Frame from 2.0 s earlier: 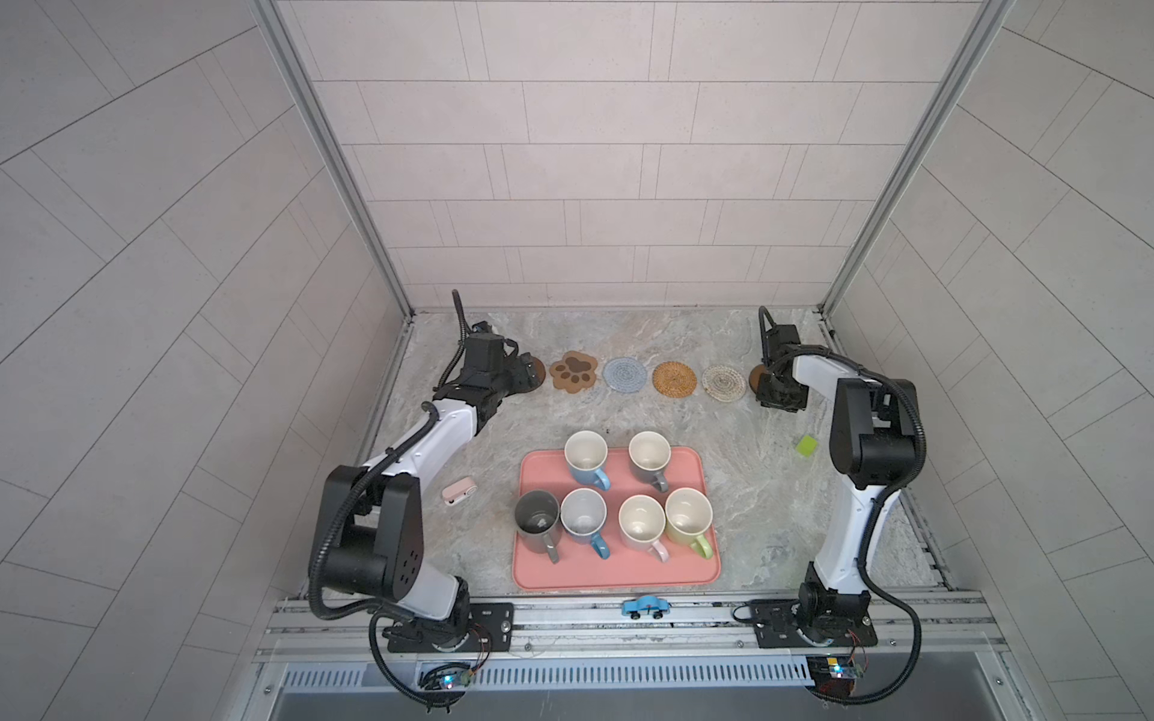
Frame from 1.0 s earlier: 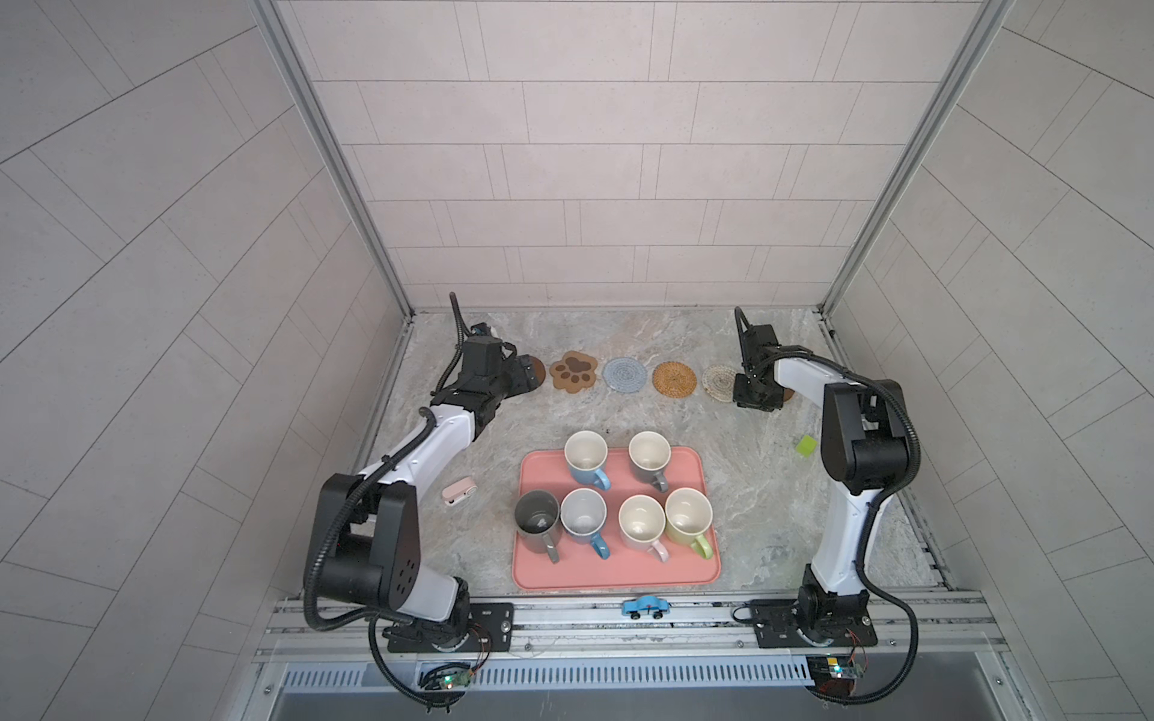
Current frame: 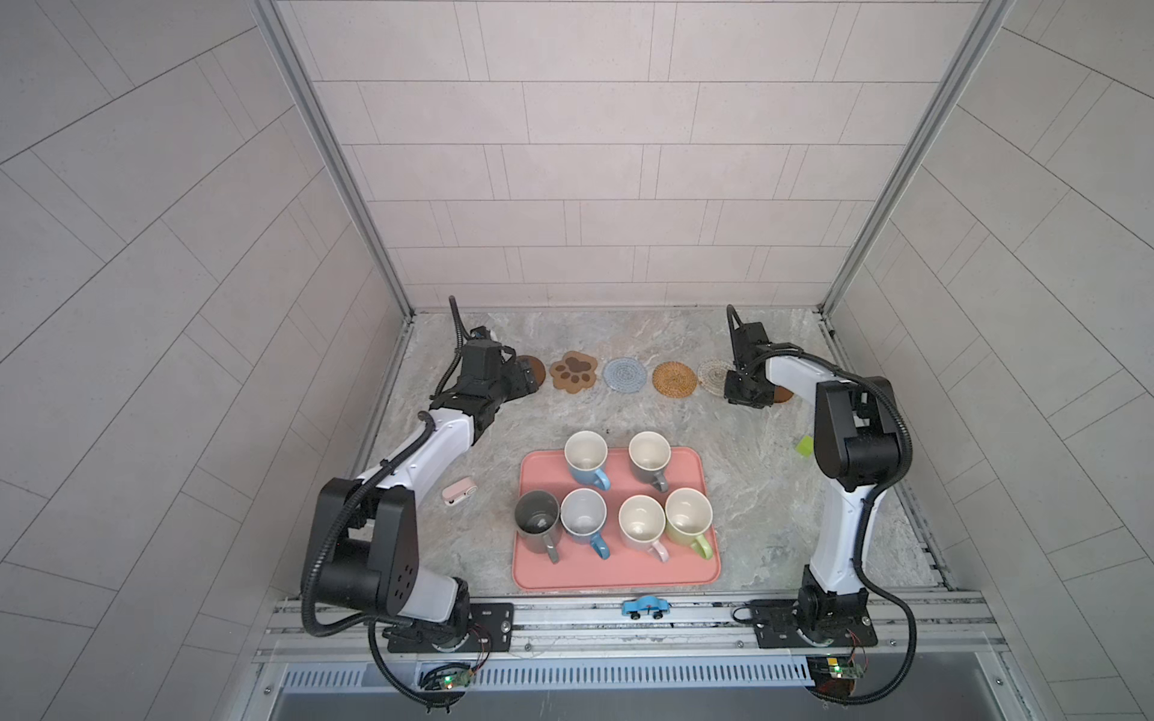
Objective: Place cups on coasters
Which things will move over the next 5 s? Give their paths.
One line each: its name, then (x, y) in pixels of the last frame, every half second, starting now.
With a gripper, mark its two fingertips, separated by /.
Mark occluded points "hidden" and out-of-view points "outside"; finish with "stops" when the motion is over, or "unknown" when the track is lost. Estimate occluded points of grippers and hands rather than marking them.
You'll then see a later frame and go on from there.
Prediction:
left gripper: (526, 370)/(530, 380) (526, 372)/(532, 383) (526, 373)/(532, 386) (526, 375)/(532, 388) (526, 375)/(532, 388) (525, 375)/(530, 389) (461, 386)/(500, 389) (436, 388)/(483, 386) (436, 403)/(483, 400) (437, 402)/(484, 399) (459, 382)/(484, 394)
right gripper: (732, 393)/(732, 380) (724, 378)/(725, 366) (709, 370)/(710, 359) (709, 373)/(710, 362) (709, 373)/(710, 362) (710, 367)/(713, 355) (733, 382)/(739, 359) (750, 402)/(775, 389) (757, 413)/(797, 409) (763, 396)/(785, 379) (739, 411)/(744, 383)

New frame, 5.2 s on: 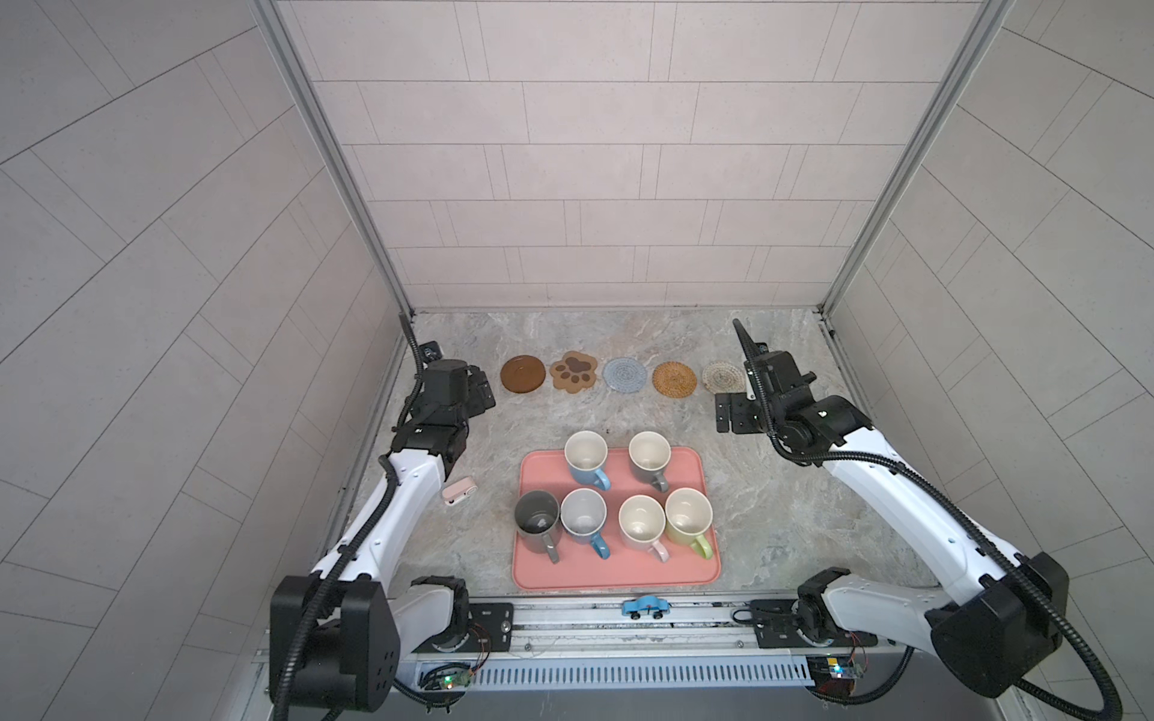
gray mug with cream interior: (651, 458) (651, 458) (651, 458) (651, 458) (651, 458) (651, 454) (651, 454) (649, 451) (651, 443) (675, 411) (705, 382)
left gripper: (476, 377)/(487, 398) (491, 398)/(501, 425) (492, 407)/(503, 434) stops
right gripper: (721, 427)/(721, 398) (691, 454)/(684, 425) (672, 473)/(663, 448) (658, 490)/(649, 469) (656, 481)/(653, 469) (660, 478)/(660, 469) (660, 478)/(660, 469) (658, 476)/(660, 467) (660, 469)/(662, 460) (682, 437)/(684, 428) (713, 407)/(714, 398)

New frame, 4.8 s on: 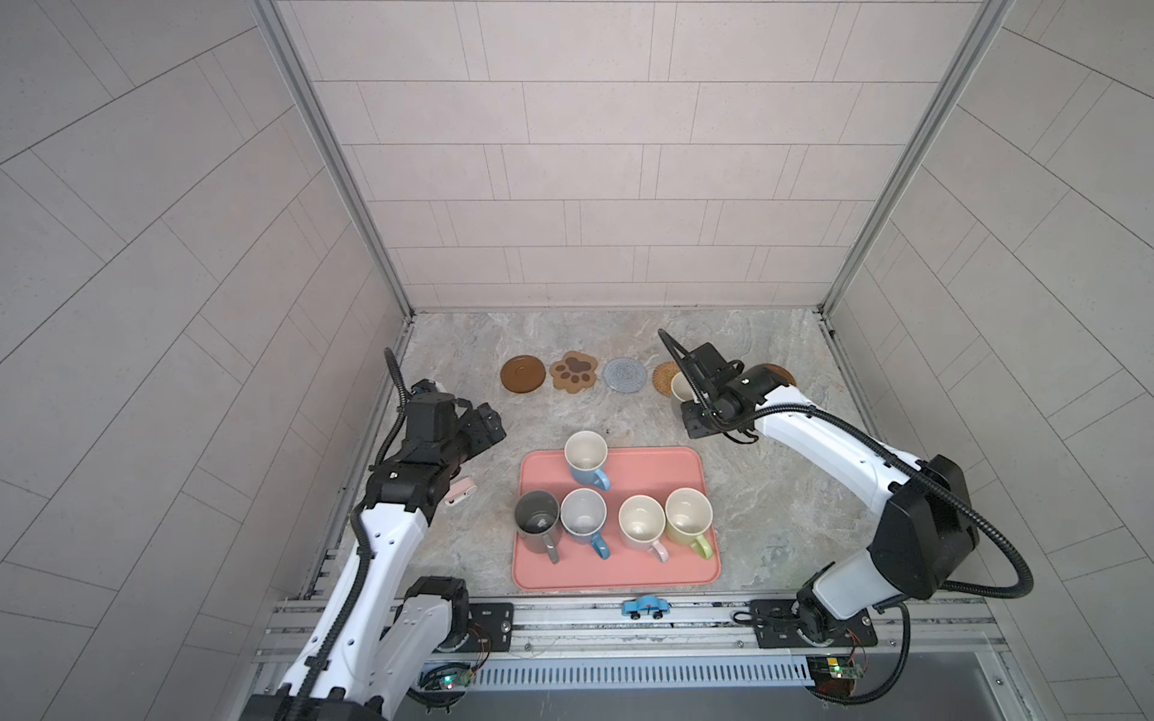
gray mug with cream interior: (689, 391) (728, 370) (754, 355) (761, 359) (767, 363) (770, 364) stops
right gripper: (696, 418)/(698, 409) (738, 391)/(739, 382) (761, 375)/(763, 366) (768, 376)/(770, 367) (774, 378)/(776, 369) (778, 380)/(779, 371) stops

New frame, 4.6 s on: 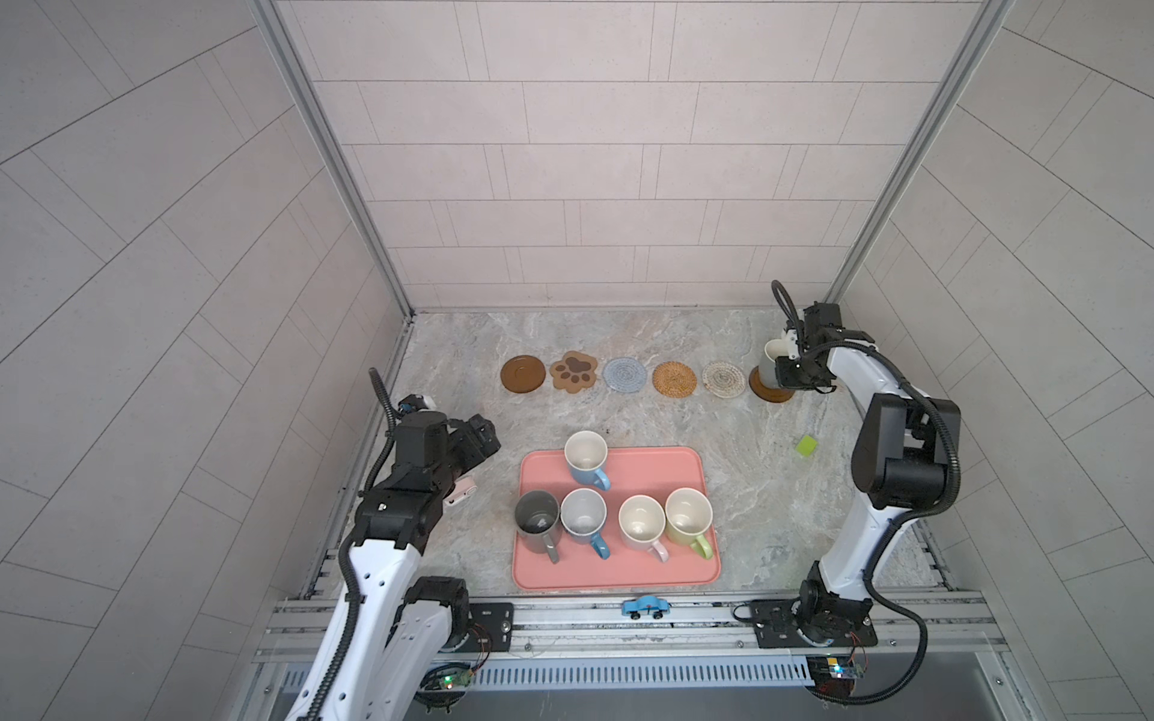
right gripper: (784, 380)/(786, 371) (786, 382)/(788, 373) (787, 383)/(789, 374) (788, 384)/(790, 374) (790, 386)/(793, 366) (744, 384)/(741, 361) (652, 438)/(643, 413) (608, 485)/(599, 462) (598, 488)/(594, 469) stops

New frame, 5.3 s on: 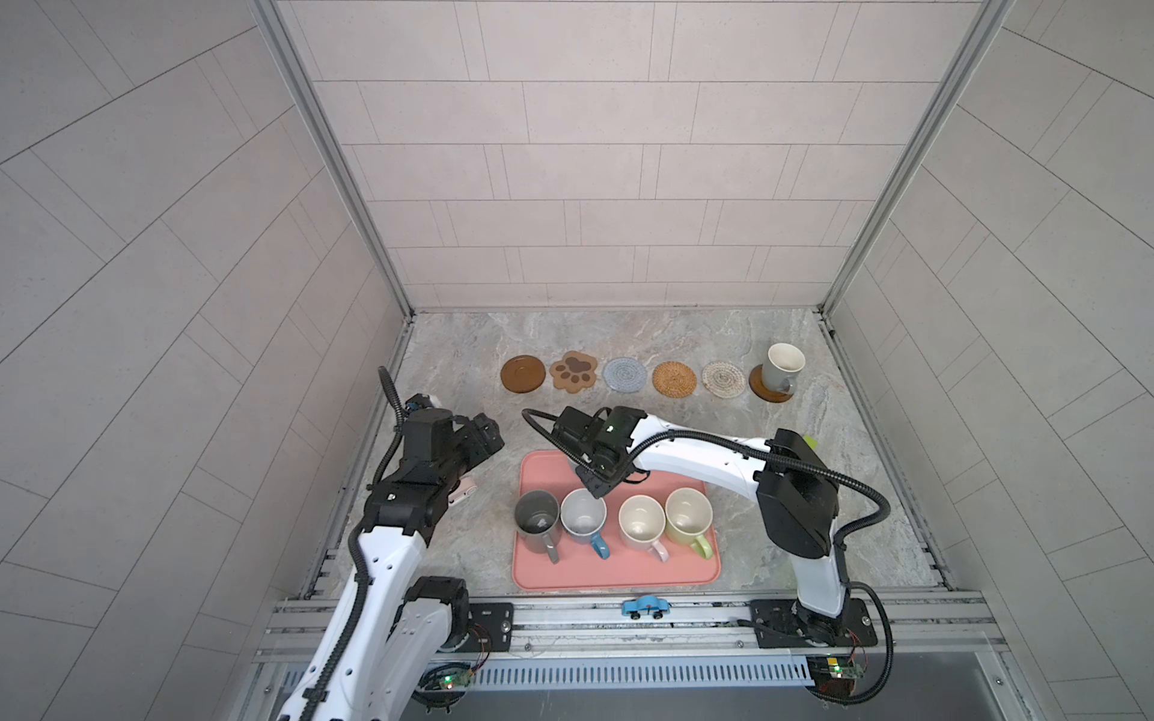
right gripper: (595, 485)/(597, 476) (610, 474)/(612, 464) (668, 432)/(670, 421) (704, 393)/(706, 382) (718, 380)/(719, 369) (722, 377)/(724, 367) (726, 378)/(728, 369) stops

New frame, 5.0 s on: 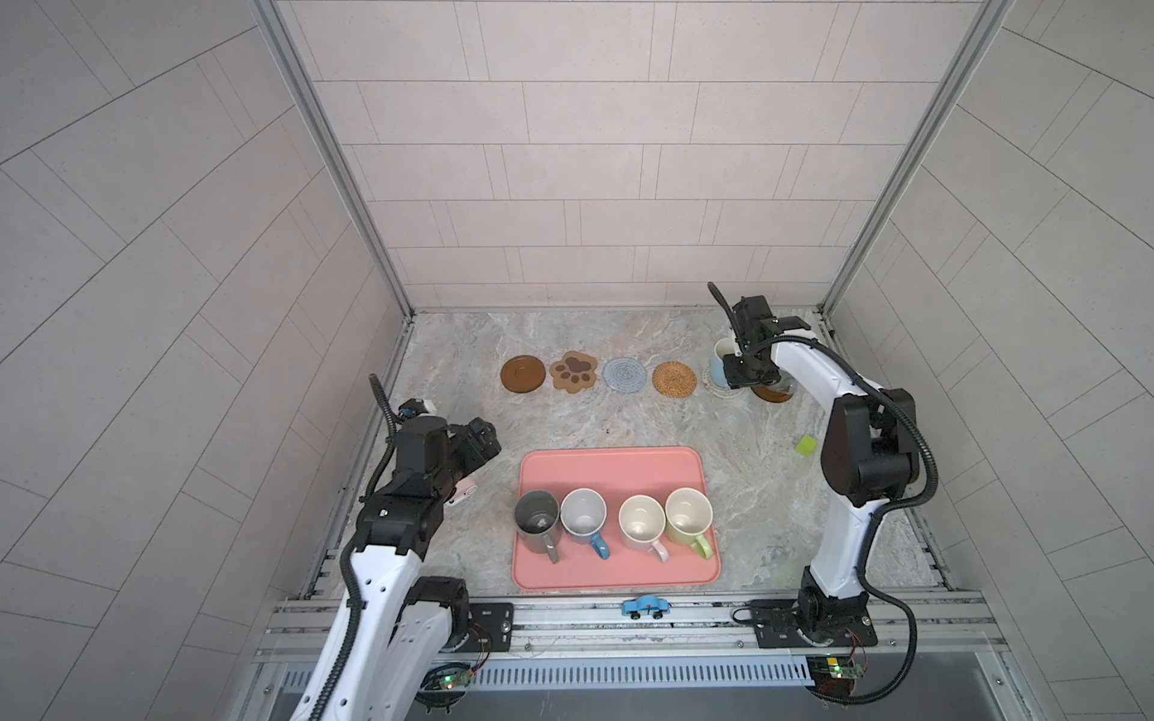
right gripper: (730, 384)/(732, 364) (754, 380)/(752, 357) (734, 461)/(729, 434) (720, 503)/(715, 476) (709, 531)/(703, 506) (698, 553)/(694, 531) (688, 549)/(689, 535) (679, 543)/(681, 530) (681, 529)/(682, 516) (676, 512)/(678, 500) (668, 495)/(670, 483)

